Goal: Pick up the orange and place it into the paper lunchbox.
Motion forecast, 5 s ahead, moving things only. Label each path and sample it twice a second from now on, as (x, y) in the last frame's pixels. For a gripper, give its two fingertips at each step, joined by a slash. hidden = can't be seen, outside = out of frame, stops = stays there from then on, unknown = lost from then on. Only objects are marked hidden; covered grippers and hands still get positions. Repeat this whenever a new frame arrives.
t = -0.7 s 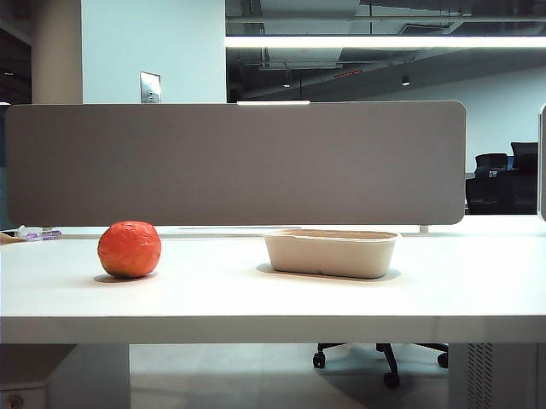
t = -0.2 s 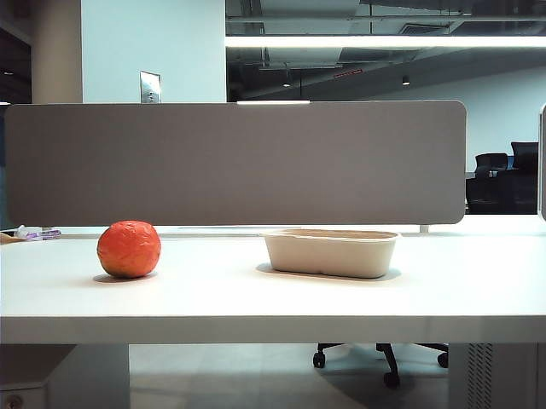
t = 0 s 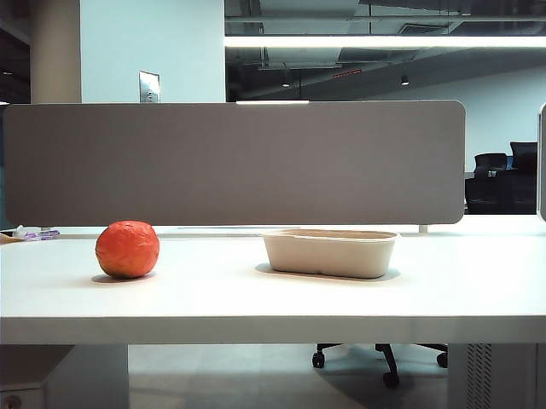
wrinkled orange: (128, 250) (128, 250) (128, 250) (128, 250) (128, 250) (143, 234) (200, 189) (285, 169) (318, 204) (351, 237) (361, 239)
robot's left gripper: outside outside (36, 15)/(39, 14) (83, 47)/(86, 46) (109, 187)/(159, 182) (113, 237)/(163, 234) (215, 162)/(243, 154) (295, 161)/(324, 152) (314, 221)/(355, 213) (315, 211)/(352, 203) (287, 137)/(289, 136)
robot's right gripper: outside outside outside outside outside outside (489, 10)/(489, 10) (487, 9)/(487, 9) (485, 7)/(485, 7) (485, 7)/(485, 7) (492, 11)/(492, 11)

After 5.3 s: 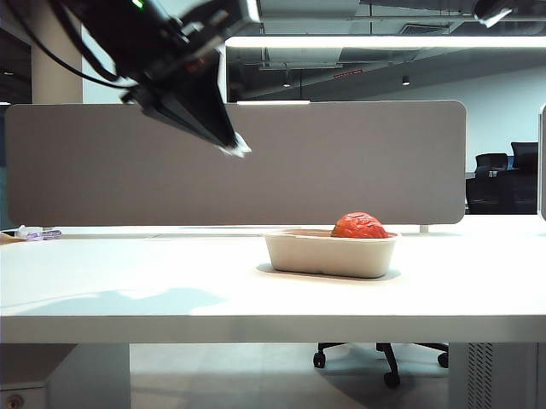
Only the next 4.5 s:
robot's left gripper: (237, 144)/(239, 144) (179, 115)/(182, 114) (90, 106)/(93, 106) outside/(2, 75) outside outside stops
robot's right gripper: (495, 4)/(495, 4) outside outside outside outside outside outside outside stops

